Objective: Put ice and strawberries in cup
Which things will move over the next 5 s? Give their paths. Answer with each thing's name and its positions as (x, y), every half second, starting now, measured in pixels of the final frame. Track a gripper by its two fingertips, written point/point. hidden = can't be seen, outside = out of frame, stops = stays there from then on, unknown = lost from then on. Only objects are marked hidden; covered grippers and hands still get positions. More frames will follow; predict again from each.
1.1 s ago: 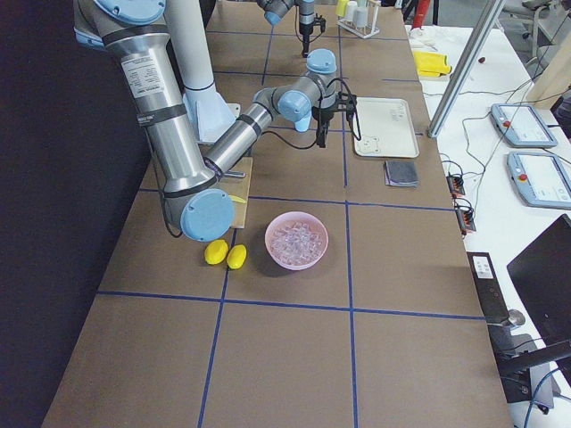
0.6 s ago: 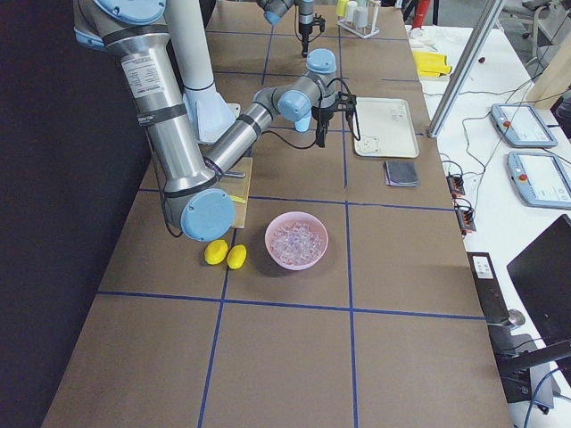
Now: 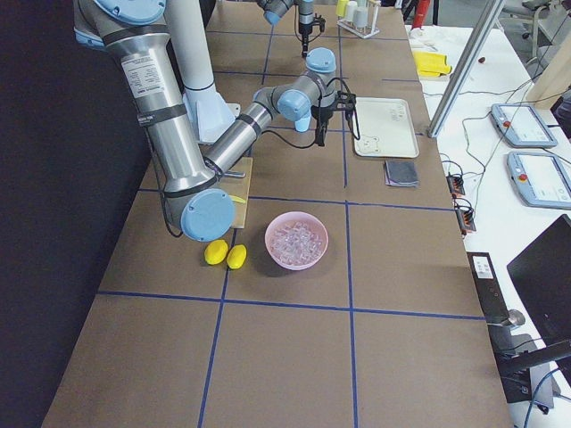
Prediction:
right gripper: (320, 146)/(320, 144) (320, 147)/(320, 144) (319, 148)/(319, 145) (319, 149)/(319, 147) (319, 150)/(319, 147) (331, 172)/(331, 169) (352, 213)/(352, 210) (362, 254)/(362, 251) (364, 267)/(364, 263) (363, 271)/(363, 267) (362, 275)/(362, 271)
left gripper: (304, 58)/(304, 55) (307, 68)/(307, 65) (307, 78)/(307, 76) (302, 91)/(302, 88) (300, 98)/(300, 95) (308, 86)/(308, 84) (324, 63)/(324, 61) (330, 26)/(330, 23) outside outside outside

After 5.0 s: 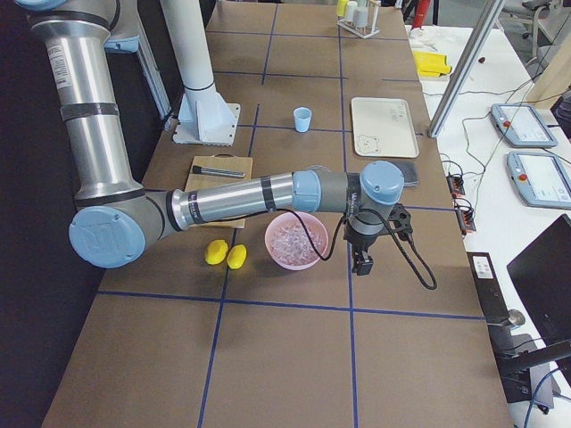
right gripper: (362, 275)/(362, 271) (363, 275)/(363, 272) (363, 276)/(363, 272) (362, 277)/(362, 274) (359, 279)/(359, 275) (355, 280)/(355, 277) (350, 284)/(350, 280) (345, 287)/(345, 284) (340, 294)/(340, 290) (337, 298)/(337, 295) (335, 299)/(335, 296)

